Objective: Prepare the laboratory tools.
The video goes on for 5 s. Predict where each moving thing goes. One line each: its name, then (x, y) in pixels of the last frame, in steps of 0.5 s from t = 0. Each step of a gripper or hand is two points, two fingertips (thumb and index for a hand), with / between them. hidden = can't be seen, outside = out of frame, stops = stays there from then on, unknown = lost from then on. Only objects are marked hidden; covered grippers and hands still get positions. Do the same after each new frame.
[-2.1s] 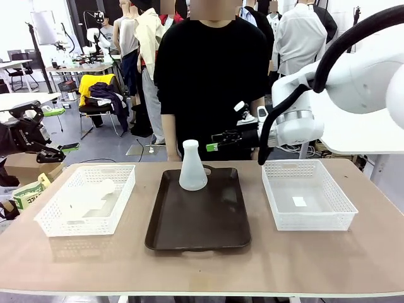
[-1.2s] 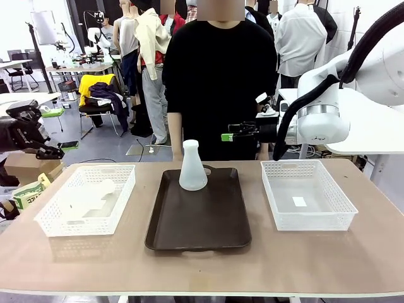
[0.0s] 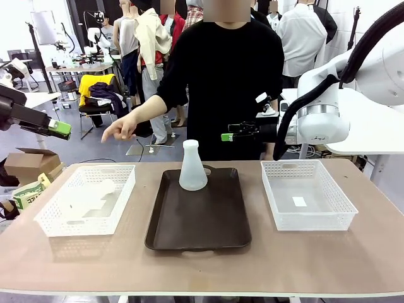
hand on the left: (119, 137)/(102, 141) (120, 146)/(104, 157) (121, 145)/(106, 156) (122, 143)/(107, 154) (125, 141)/(111, 153) (126, 141)/(114, 152) (130, 142)/(118, 151) (134, 143)/(122, 150) stops
robot's left gripper: (68, 130)/(69, 135) (68, 130)/(69, 135) (70, 126)/(68, 130) (105, 129)/(92, 121) (107, 161)/(95, 147) (108, 177)/(95, 166) (111, 186)/(97, 175) (109, 195)/(95, 185) (110, 198)/(97, 188) (111, 195)/(102, 189) (110, 195)/(103, 190)

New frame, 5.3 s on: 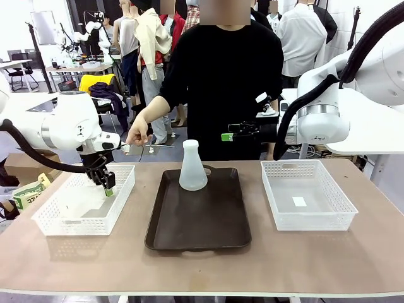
translucent white conical flask: (84, 198) (84, 198) (84, 198) (84, 198) (84, 198) (84, 198) (75, 191) (71, 174) (71, 167) (75, 164) (81, 163)
hand on the left: (137, 143)/(124, 150) (147, 141)/(139, 150) (168, 148)/(163, 157) (181, 159)/(176, 167) (181, 163)/(176, 171) (177, 163)/(172, 171) (175, 163)/(170, 172) (169, 163)/(164, 172) stops
hand on the right: (266, 163)/(268, 170) (266, 163)/(268, 170) (266, 163)/(268, 170) (265, 163)/(268, 170) (263, 162)/(266, 170) (258, 162)/(262, 170) (251, 160)/(254, 168) (224, 136)/(219, 135) (209, 144)/(213, 157) (205, 147)/(211, 164) (207, 148)/(214, 166)
robot's left gripper: (110, 196)/(102, 191) (110, 196)/(103, 191) (110, 196)/(103, 191) (110, 196)/(103, 191) (110, 196)/(103, 191) (110, 196)/(103, 191) (105, 187)/(96, 183) (101, 166)/(91, 163) (101, 152)/(94, 149) (106, 150)/(99, 148) (106, 151)/(100, 149)

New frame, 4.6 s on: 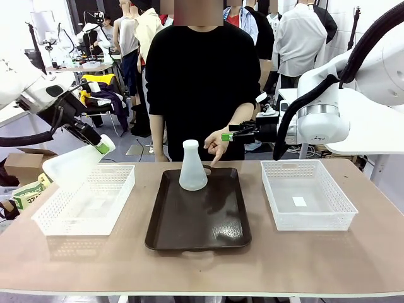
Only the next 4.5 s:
translucent white conical flask: (76, 164) (82, 162) (136, 152) (163, 156) (173, 164) (180, 172) (194, 184) (196, 190) (196, 194) (195, 196)
hand on the right: (205, 148)/(211, 165) (208, 148)/(215, 167) (208, 148)/(215, 166) (208, 145)/(214, 165) (208, 144)/(214, 164) (208, 144)/(214, 163) (210, 145)/(216, 164) (209, 144)/(214, 163) (230, 140)/(233, 146) (243, 152)/(246, 157)
robot's left gripper: (106, 151)/(99, 148) (109, 151)/(103, 148) (156, 136)/(155, 130) (174, 138)/(179, 127) (177, 142)/(181, 131) (185, 152)/(189, 142) (200, 171)/(203, 159) (203, 178)/(205, 167) (202, 179)/(205, 168) (197, 185)/(201, 167)

